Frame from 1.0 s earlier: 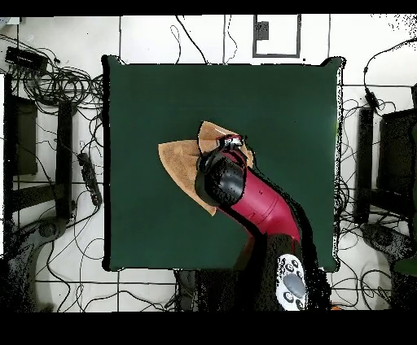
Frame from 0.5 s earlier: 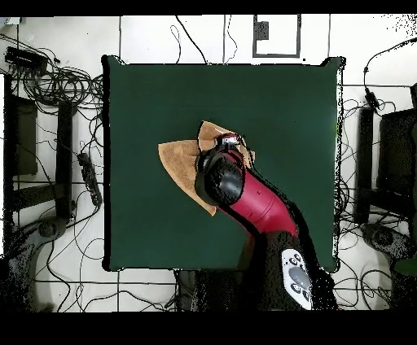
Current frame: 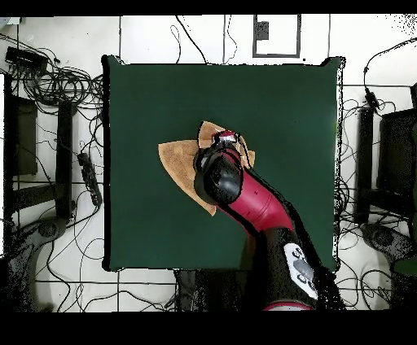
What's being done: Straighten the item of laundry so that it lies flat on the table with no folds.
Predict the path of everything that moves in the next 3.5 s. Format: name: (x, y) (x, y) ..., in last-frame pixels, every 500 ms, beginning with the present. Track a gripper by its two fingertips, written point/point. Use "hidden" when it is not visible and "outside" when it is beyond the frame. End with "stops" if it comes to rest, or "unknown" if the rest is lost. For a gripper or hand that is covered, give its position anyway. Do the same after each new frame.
gripper: (230, 132)/(231, 145) (220, 126)/(221, 139) (208, 129)/(210, 142) (207, 136)/(208, 147) (207, 135)/(209, 146) (208, 127)/(210, 138) (210, 125)/(211, 137) (214, 128)/(214, 128)

